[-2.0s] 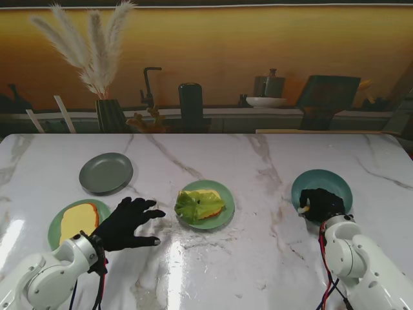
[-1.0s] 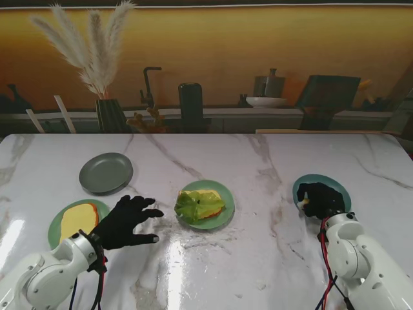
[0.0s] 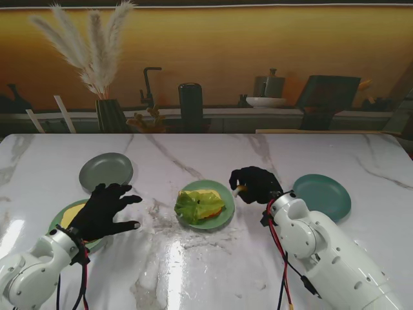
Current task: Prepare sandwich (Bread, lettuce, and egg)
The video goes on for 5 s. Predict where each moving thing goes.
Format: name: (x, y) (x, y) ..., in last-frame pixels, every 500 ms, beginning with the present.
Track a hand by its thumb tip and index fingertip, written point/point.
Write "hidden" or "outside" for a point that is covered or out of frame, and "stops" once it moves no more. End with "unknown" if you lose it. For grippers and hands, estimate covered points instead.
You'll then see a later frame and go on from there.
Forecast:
fried egg: (243, 189) (230, 186) (219, 189) (208, 191) (203, 192) (201, 196) stops
left hand: (139, 225)/(141, 199) (136, 223)/(137, 198) (135, 223)/(136, 198) (134, 224)/(136, 199) (134, 225)/(136, 200) (134, 225)/(136, 200) (128, 228)/(130, 202) (121, 231)/(123, 205) (113, 235)/(115, 207) (100, 241)/(105, 209) (87, 240)/(92, 208)
right hand: (239, 194)/(234, 187) (226, 190)/(220, 185) (214, 193)/(208, 188) (204, 195)/(198, 190) (200, 196)/(195, 189) (196, 202)/(192, 189) (206, 211)/(203, 191) (221, 222)/(218, 194) (231, 233)/(228, 198) (226, 245)/(221, 210) (225, 247)/(220, 212)

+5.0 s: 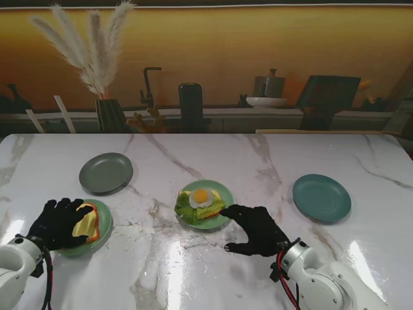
bread slice: (79, 224) (79, 224) (79, 224) (79, 224) (79, 224) (78, 224) (77, 224) (75, 217) (97, 200) (142, 185) (172, 175)
left hand: (87, 240)/(92, 208) (86, 246)/(89, 214) (87, 244)/(90, 214) (85, 243)/(90, 212) (83, 241)/(91, 212) (79, 240)/(92, 210) (76, 237)/(89, 211) (71, 230)/(85, 203) (92, 212)/(105, 188) (136, 196)/(150, 173) (166, 185)/(181, 164)
right hand: (225, 247)/(220, 212) (225, 248)/(220, 213) (225, 247)/(220, 214) (226, 247)/(221, 214) (226, 247)/(221, 214) (226, 248)/(221, 215) (226, 248)/(221, 216) (225, 246)/(221, 216) (227, 243)/(223, 214) (232, 238)/(228, 208) (236, 234)/(234, 204)

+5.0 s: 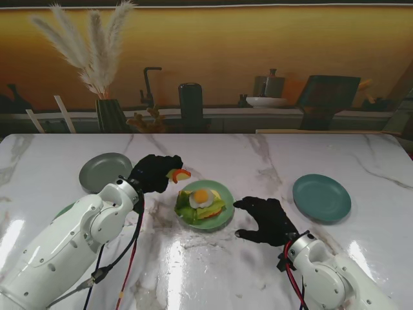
bread slice: (172, 175) (196, 180) (201, 182) (203, 190) (200, 195) (198, 198) (197, 201) stops
left hand: (166, 185)/(181, 164) (188, 188)/(207, 170) (193, 188)/(214, 171) (195, 194)/(216, 179) (193, 199)/(212, 188) (192, 207)/(210, 194) (191, 217)/(207, 198) (189, 216)/(203, 196) (187, 200)/(194, 177) (170, 199)/(173, 174) (155, 211)/(156, 187)
right hand: (236, 234)/(234, 204) (241, 230)/(241, 200) (243, 230)/(243, 201) (244, 229)/(243, 201) (243, 229)/(242, 201) (243, 229)/(242, 202) (242, 230)/(241, 203) (242, 230)/(240, 204) (243, 227)/(241, 201) (245, 220)/(245, 192) (247, 216)/(248, 189)

